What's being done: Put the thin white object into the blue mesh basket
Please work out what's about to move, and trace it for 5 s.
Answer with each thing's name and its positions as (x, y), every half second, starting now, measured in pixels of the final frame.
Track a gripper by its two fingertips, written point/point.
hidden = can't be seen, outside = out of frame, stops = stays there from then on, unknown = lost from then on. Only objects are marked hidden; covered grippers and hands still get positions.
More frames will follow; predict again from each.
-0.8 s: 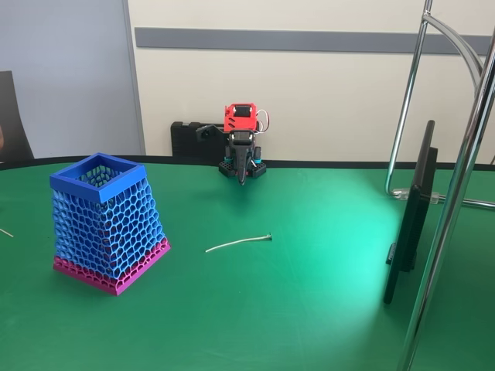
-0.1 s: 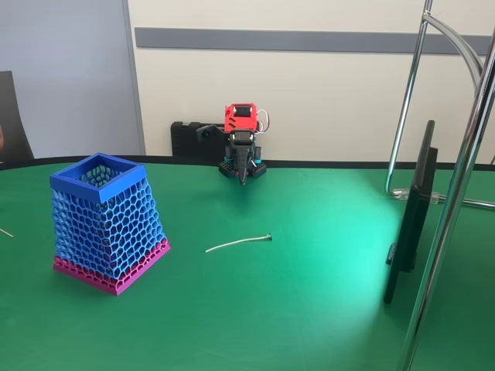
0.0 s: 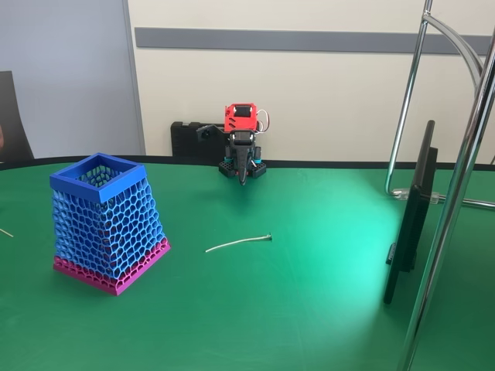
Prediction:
gripper: (242, 186)/(242, 186) (242, 186)/(242, 186) (243, 187)/(243, 187) (243, 188)/(243, 188) (244, 191)/(244, 191) (244, 201)/(246, 202) (252, 218)/(256, 224) (257, 229)/(262, 236) (261, 235)/(267, 242) (262, 234)/(264, 238) (263, 236)/(263, 236)

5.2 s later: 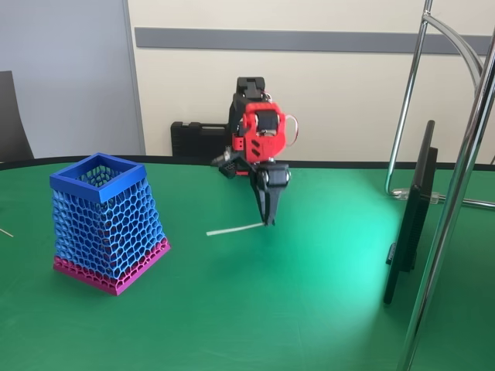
thin white wick with metal tab: (240, 229) (199, 164) (145, 146) (115, 158) (104, 158) (112, 173) (114, 177) stops
gripper: (267, 228)/(268, 228) (240, 168)/(240, 167) (164, 123)/(163, 122) (108, 126)/(107, 125) (101, 141)/(100, 140) (99, 129)/(94, 120) (125, 120)/(118, 106) (197, 149)/(193, 139) (240, 166)/(240, 162) (247, 178)/(248, 175) (245, 186)/(245, 186)

